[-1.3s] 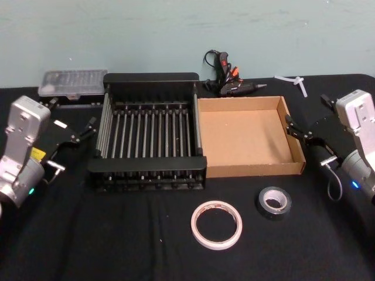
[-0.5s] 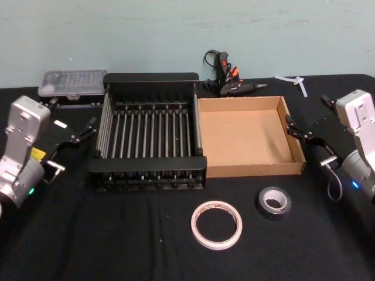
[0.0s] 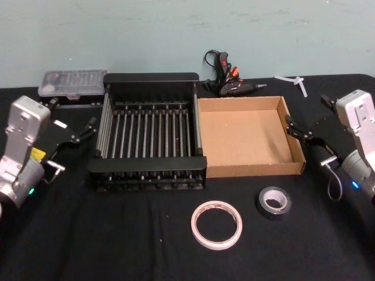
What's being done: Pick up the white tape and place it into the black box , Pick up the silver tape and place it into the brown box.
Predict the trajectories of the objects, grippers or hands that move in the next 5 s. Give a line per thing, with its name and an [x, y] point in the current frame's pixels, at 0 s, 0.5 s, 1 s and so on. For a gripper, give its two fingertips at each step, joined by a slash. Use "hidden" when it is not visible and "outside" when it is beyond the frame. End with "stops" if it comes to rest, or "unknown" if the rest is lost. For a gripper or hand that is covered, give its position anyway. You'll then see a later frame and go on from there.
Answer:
robot's right gripper: [286, 113]/[319, 96] [286, 113]/[319, 96] [284, 114]/[317, 97] [276, 122]/[308, 106] [274, 138]/[305, 122] [274, 161]/[305, 145] [273, 184]/[303, 167] [271, 189]/[300, 173] [270, 191]/[299, 176] [269, 193]/[298, 177] [269, 193]/[297, 178]

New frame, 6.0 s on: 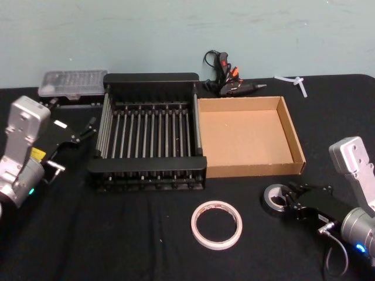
silver tape roll: [279, 200] [279, 192] [272, 165] [260, 129] [250, 115] [246, 119] [246, 126] [246, 131] [247, 136] stops
robot's right gripper: [282, 187]/[287, 184] [283, 183]/[287, 180] [280, 152]/[284, 149] [267, 113]/[272, 111] [254, 97]/[259, 95] [251, 108]/[255, 106] [250, 112]/[255, 110] [246, 112]/[257, 108] [239, 114]/[263, 106] [237, 115]/[266, 105] [239, 114]/[269, 103]

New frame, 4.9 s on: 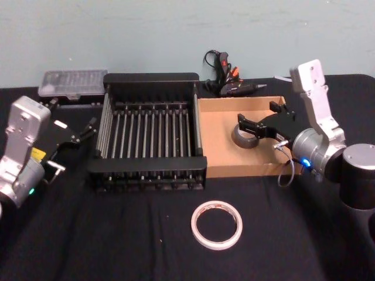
robot's right gripper: [238, 114]/[268, 103] [242, 129]/[272, 114] [240, 175]/[268, 154] [226, 203]/[251, 179] [217, 209]/[242, 185] [214, 212]/[239, 188] [214, 214]/[239, 190] [213, 215]/[238, 191] [213, 215]/[238, 191] [217, 210]/[234, 194] [224, 205]/[229, 200]

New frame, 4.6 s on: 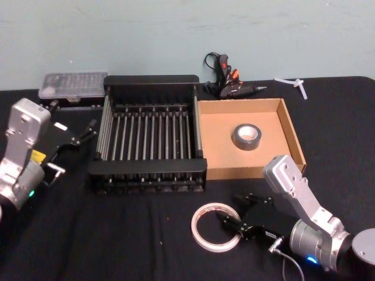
white tape roll: [217, 225] [218, 226] [219, 227] [219, 220] [219, 204] [209, 162] [184, 135] [164, 116] [166, 128] [167, 139] [168, 144]
robot's right gripper: [218, 209]/[233, 195] [225, 204]/[229, 201] [226, 204]/[228, 202] [226, 198]/[228, 196] [227, 182]/[229, 179] [219, 140]/[222, 138] [194, 110]/[197, 108] [173, 99]/[176, 98] [172, 107]/[175, 105] [168, 107]/[177, 102] [160, 111]/[183, 98]

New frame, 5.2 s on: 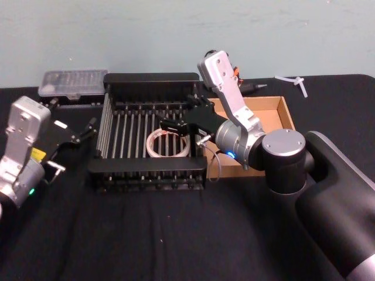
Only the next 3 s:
robot's right gripper: [158, 113]/[185, 97] [159, 109]/[188, 93] [200, 87]/[232, 74] [242, 101]/[276, 89] [252, 121]/[286, 110] stops

